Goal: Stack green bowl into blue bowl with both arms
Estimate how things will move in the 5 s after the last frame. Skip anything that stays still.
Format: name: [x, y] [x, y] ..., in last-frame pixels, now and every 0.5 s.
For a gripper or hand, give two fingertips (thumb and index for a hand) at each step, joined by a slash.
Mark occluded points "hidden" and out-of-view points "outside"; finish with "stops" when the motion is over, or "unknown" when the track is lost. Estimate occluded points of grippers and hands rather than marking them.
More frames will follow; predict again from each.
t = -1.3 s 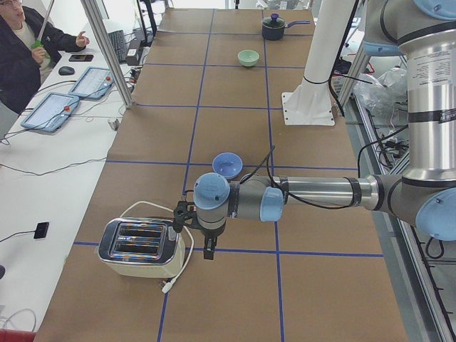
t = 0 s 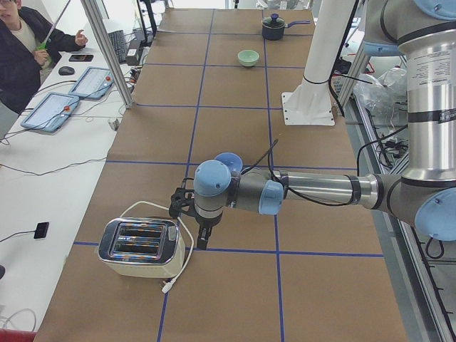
blue bowl: [227, 165] hidden hidden hidden [227, 165] [227, 166] [227, 166] [229, 163] [228, 139] [226, 107] [228, 101]
hand on the right: [83, 30]/[88, 38] [82, 34]/[87, 41] [81, 37]/[86, 44] [80, 44]/[87, 48] [80, 53]/[92, 54] stops
robot's left gripper: [203, 243]/[209, 218] [184, 223]/[197, 201] [181, 205]/[197, 186] [199, 190]/[208, 170] [213, 187]/[217, 168] [219, 185]/[223, 168] [226, 184]/[229, 173] [227, 175]/[228, 175] [223, 152]/[223, 151] [221, 116]/[222, 115] [230, 106]/[230, 106]
robot's right gripper: [237, 9]/[236, 3] [232, 6]/outside [225, 4]/outside stops

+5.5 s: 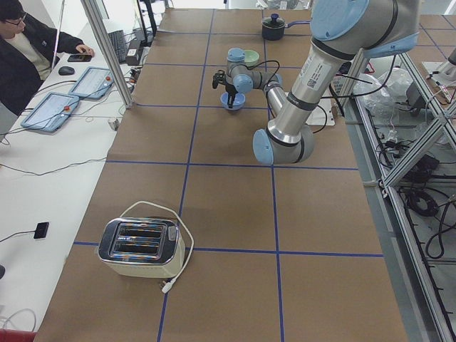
green bowl: [248, 58] [248, 58] [248, 58] [248, 58] [248, 58] [248, 58] [248, 58] [248, 58] [248, 58] [242, 68] [235, 80]
robot's left gripper: [230, 108]/[231, 107] [228, 109]/[230, 102] [211, 111]/[217, 99] [178, 145]/[189, 131] [165, 212]/[181, 192] [172, 245]/[187, 221] [174, 248]/[189, 224] [175, 249]/[190, 224] [177, 250]/[191, 225] [181, 253]/[195, 228] [183, 254]/[197, 229]
robot's right gripper: [225, 4]/outside [225, 4]/outside [223, 9]/[223, 4] [227, 25]/[228, 20] [236, 38]/[235, 32] [245, 49]/[242, 41] [247, 54]/[245, 49] [247, 53]/[247, 52] [247, 52]/[247, 52] [238, 53]/[238, 53] [227, 67]/[227, 66]

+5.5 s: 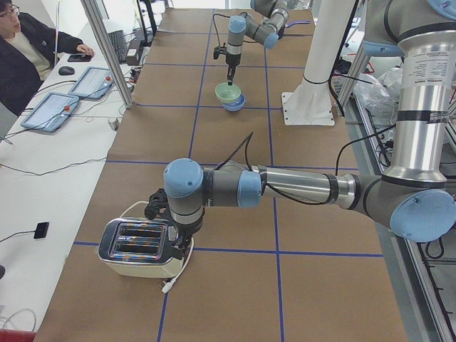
robot's left gripper: [183, 254]/[197, 229] [183, 254]/[197, 229] [183, 255]/[197, 229] [183, 255]/[197, 229] [188, 259]/[201, 233] [198, 264]/[206, 237] [198, 258]/[204, 230] [196, 257]/[203, 230] [197, 258]/[204, 231] [201, 261]/[208, 233] [202, 262]/[209, 234]
robot's right gripper: [231, 86]/[231, 86] [236, 91]/[236, 90] [237, 92]/[237, 91] [235, 92]/[235, 91] [218, 81]/[220, 76] [201, 53]/[202, 45] [207, 26]/[207, 19] [229, 11]/[230, 4] [236, 9]/[238, 2] stops

